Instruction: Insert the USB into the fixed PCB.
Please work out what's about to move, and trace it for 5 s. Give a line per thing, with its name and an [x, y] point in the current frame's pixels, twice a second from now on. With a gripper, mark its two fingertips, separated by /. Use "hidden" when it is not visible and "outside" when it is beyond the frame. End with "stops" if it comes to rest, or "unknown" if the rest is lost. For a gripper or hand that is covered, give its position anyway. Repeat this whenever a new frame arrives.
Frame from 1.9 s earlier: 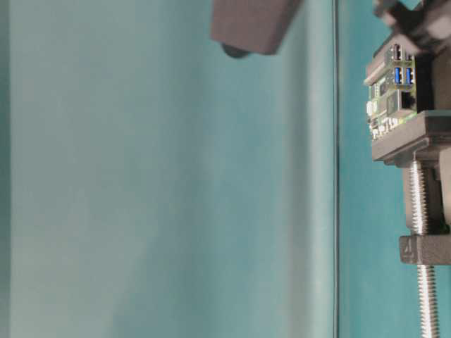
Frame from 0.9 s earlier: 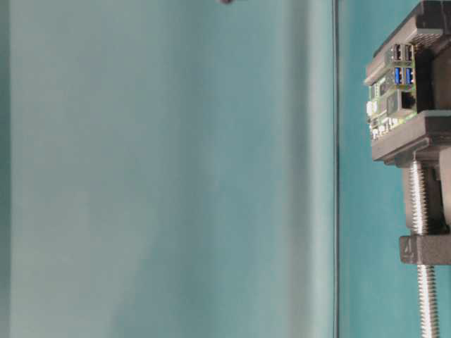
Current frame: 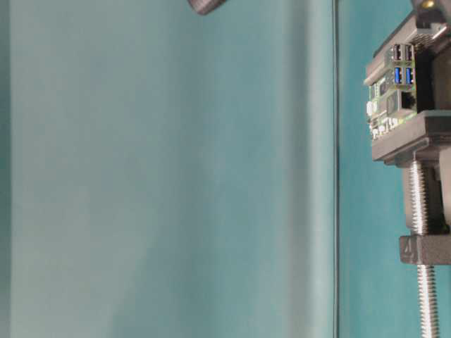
right gripper: outside [435, 38]/[435, 23] [419, 45]/[419, 30] [414, 49]/[414, 33] [411, 50]/[411, 35] [410, 51]/[410, 36] [408, 51]/[408, 36] stops

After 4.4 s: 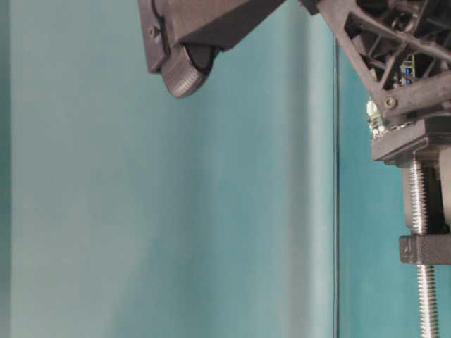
right gripper: [406, 51]/[406, 36] [405, 52]/[405, 37] [405, 53]/[405, 38] [405, 54]/[405, 38] [404, 54]/[404, 38] [404, 54]/[404, 38] [405, 66]/[405, 28] [409, 68]/[407, 12] outside outside outside

